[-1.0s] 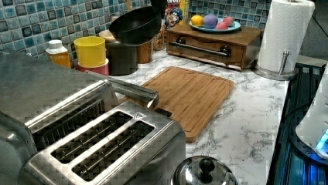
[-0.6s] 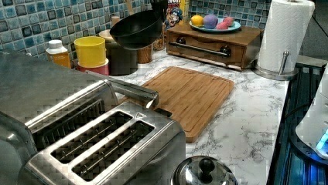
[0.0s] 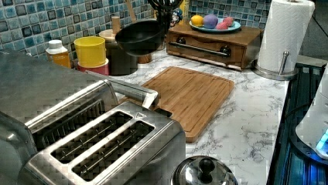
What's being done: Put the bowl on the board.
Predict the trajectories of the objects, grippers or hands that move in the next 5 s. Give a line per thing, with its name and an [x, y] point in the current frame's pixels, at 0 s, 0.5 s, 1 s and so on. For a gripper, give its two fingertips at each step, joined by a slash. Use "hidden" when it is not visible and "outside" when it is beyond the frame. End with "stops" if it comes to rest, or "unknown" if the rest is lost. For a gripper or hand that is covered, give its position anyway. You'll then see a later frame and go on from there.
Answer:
black bowl: [140, 38] [171, 57] [192, 67] [191, 68] [192, 69] [195, 72] stops
robot gripper: [162, 33]/[165, 34] [191, 51]/[194, 51] [211, 62]/[214, 62] [210, 62]/[213, 62] [209, 65]/[216, 64] [208, 69]/[223, 66] [207, 67]/[222, 64] [206, 68]/[221, 65] [206, 67]/[220, 63] stops

